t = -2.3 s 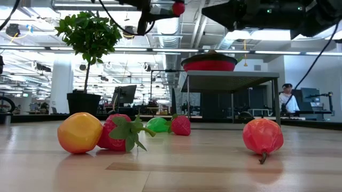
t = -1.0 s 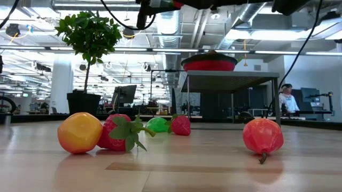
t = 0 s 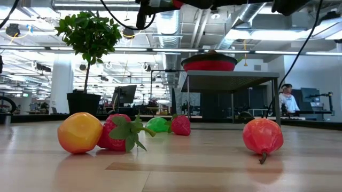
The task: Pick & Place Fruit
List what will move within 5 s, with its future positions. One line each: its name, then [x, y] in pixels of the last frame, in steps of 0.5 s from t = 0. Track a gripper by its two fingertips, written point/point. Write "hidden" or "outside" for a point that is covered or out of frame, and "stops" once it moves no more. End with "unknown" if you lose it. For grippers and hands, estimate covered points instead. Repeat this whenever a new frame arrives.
small red fruit: [178, 2] [178, 2] [183, 8] [194, 20] [205, 32] [212, 45] hidden hidden hidden hidden hidden
robot's left gripper: [181, 7]/outside [180, 9]/outside [180, 11]/outside [171, 6]/outside outside outside outside outside outside outside outside
robot's right gripper: outside outside outside [193, 5]/[196, 4] [209, 22]/[212, 22] [207, 42]/[210, 43] [207, 42]/[213, 43] [223, 16]/[224, 19] outside/[242, 1] outside [243, 6]/[239, 10]

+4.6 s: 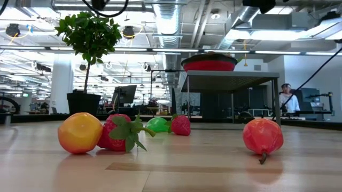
robot's left gripper: outside outside outside outside outside outside outside outside [158, 15]/[158, 15] [142, 59]/[142, 43] [140, 73]/[129, 32]
robot's right gripper: outside/[244, 3] [242, 6]/[239, 10] outside outside outside outside outside outside outside outside outside

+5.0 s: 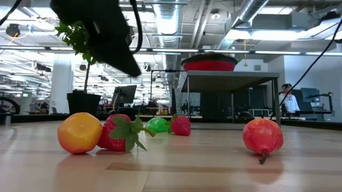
red strawberry with green leaves: [121, 133] [121, 133] [121, 133] [121, 133] [120, 133] [136, 93] [165, 17] hidden hidden hidden hidden
yellow-red pear: [80, 133] [80, 133] [80, 133] [80, 133] [80, 133] [55, 133] [73, 133] [100, 132] [85, 132] stops
robot's left gripper: [140, 73]/[129, 32] [138, 99]/[130, 71] [135, 130]/[124, 114] [132, 145]/[126, 134] [129, 145]/[125, 138] [143, 117]/[143, 106] [181, 21]/[186, 3] outside outside outside outside

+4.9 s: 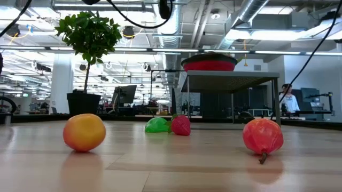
yellow-red pear: [84, 132] [85, 132] [88, 133] [93, 132] [91, 133] stops
red strawberry with green leaves: [180, 125] [180, 125] [180, 125] [180, 125] [192, 122] [181, 124] [165, 127] [151, 130] stops
robot's left gripper: outside outside outside outside outside outside outside outside [149, 51]/[150, 51] [135, 83]/[135, 83] [139, 95]/[154, 79]
robot's right gripper: outside outside outside outside outside outside [246, 7]/[246, 7] [248, 6]/[248, 6] [243, 10]/[243, 10] [237, 18]/[237, 18] [238, 22]/[238, 22]

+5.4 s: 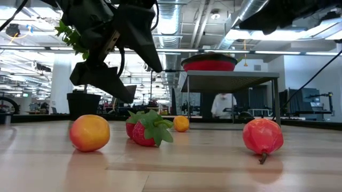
robot's left gripper: [133, 101]/[160, 71] [138, 98]/[163, 67] [169, 71]/[193, 29] [195, 40]/outside [222, 46]/outside [202, 62]/[228, 23] [167, 87]/[200, 58] [116, 112]/[156, 90] [128, 115]/[170, 88] [191, 50]/[226, 10] [239, 51]/[279, 1]
robot's right gripper: [240, 26]/[240, 26] [241, 30]/[241, 30] [241, 31]/[241, 31] [241, 33]/[241, 33] [241, 33]/[241, 33] [241, 34]/[241, 34] [241, 34]/[241, 34] [241, 35]/[241, 35] [241, 35]/[241, 35] [245, 40]/[245, 40] [248, 44]/[248, 44]

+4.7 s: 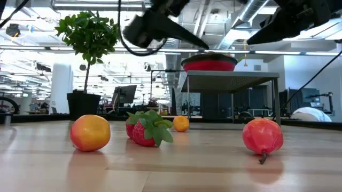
red strawberry with green leaves: [137, 126] [137, 126] [137, 126] [137, 126] [137, 126] [137, 126] [137, 126] [137, 126] [137, 126] [149, 88] [161, 50]
robot's left gripper: [210, 44]/[244, 1] [203, 55]/[241, 15] [143, 91]/[185, 71] [109, 121]/[153, 109] [121, 121]/[164, 106] [119, 138]/[165, 125] [126, 138]/[153, 130] [131, 137]/[147, 132] [133, 135]/[145, 132] [138, 133]/[139, 133] [150, 108]/[150, 108]

